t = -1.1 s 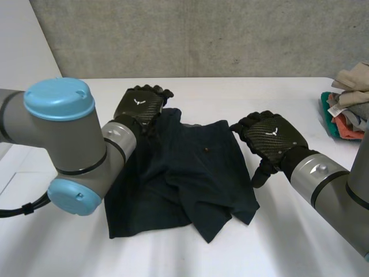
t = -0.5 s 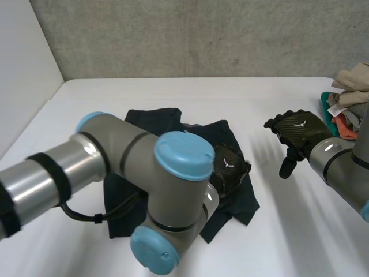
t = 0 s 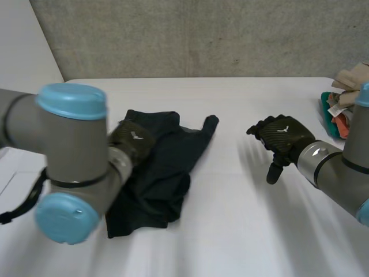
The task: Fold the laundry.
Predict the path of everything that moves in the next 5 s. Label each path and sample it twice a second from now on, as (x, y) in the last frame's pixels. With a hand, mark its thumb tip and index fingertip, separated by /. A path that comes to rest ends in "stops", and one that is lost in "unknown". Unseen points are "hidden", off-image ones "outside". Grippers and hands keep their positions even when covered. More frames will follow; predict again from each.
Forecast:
dark navy shorts: (156, 170) (159, 150) (161, 130) (159, 107) (159, 155) (159, 154) (159, 149) (167, 141) (182, 92) (188, 54) (189, 124)
left robot hand: (144, 163)/(155, 147) (123, 121)/(131, 107) (101, 80)/(108, 66) (72, 0)/(84, 0) (105, 91)/(106, 41) (84, 185)/(102, 157) (88, 170)/(97, 157) (88, 122)/(97, 110) (82, 43)/(92, 36) (89, 46)/(101, 36) (117, 161)/(131, 127)
right robot hand: (270, 182)/(248, 132) (258, 129)/(242, 93) (245, 76)/(235, 55) (259, 38)/(248, 17) (233, 116)/(222, 70) (235, 212)/(216, 189) (208, 173)/(197, 155) (231, 129)/(221, 113) (273, 51)/(262, 42) (280, 37)/(267, 31) (274, 130)/(257, 110)

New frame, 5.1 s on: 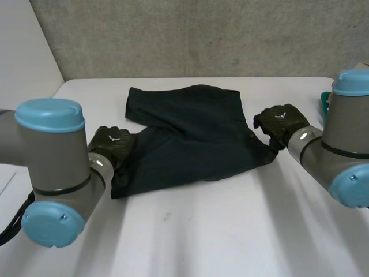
dark navy shorts: (189, 138) (189, 138) (186, 134) (197, 150) (210, 164) (196, 71) (194, 138) (204, 180) (201, 181) (198, 182) (192, 178)
left robot hand: (122, 184)/(137, 145) (122, 204)/(141, 174) (128, 166)/(138, 149) (116, 186)/(129, 167) (128, 162)/(138, 141) (88, 51)/(98, 46) (106, 175)/(119, 157) (110, 230)/(131, 208) (129, 191)/(147, 173) (148, 152)/(163, 137) (134, 177)/(151, 152)
right robot hand: (273, 149)/(255, 126) (257, 181)/(242, 157) (239, 160)/(228, 142) (276, 184)/(257, 168) (274, 167)/(259, 151) (275, 47)/(264, 39) (262, 161)/(248, 142) (291, 221)/(269, 203) (285, 215)/(265, 195) (280, 209)/(261, 188) (270, 192)/(253, 170)

